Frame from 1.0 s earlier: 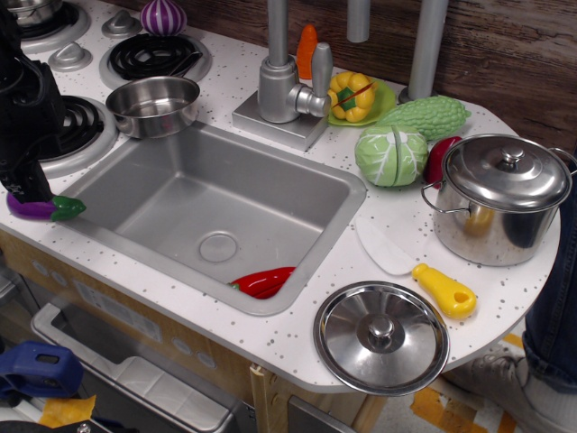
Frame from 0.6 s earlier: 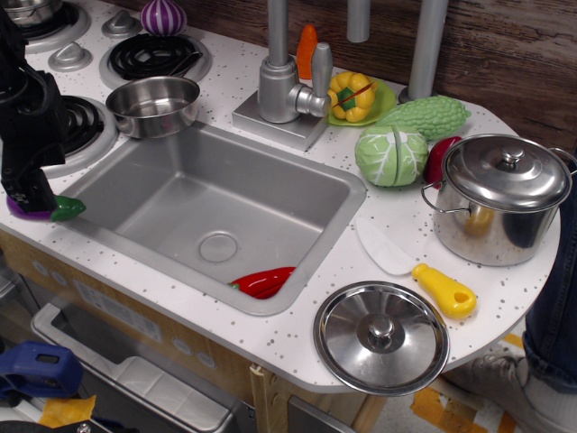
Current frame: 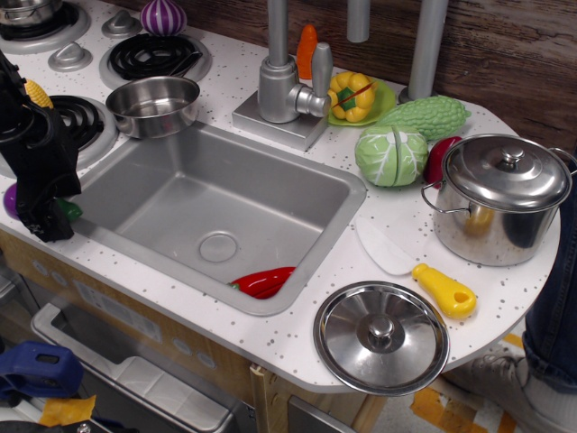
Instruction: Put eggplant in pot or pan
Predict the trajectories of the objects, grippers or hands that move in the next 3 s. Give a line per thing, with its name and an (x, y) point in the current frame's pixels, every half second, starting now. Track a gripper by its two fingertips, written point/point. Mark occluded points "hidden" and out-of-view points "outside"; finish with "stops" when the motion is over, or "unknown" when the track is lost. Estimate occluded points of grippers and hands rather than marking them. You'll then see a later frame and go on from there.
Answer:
purple toy eggplant: (41, 206) (37, 206) (34, 206) (50, 160) (72, 86) (118, 88) (162, 88)
black gripper: (52, 240)/(65, 196) (47, 231)/(58, 198) (45, 229)/(53, 204) (62, 178)/(68, 158) (79, 105)/(84, 88) (122, 107)/(126, 89) (162, 107)/(167, 89)

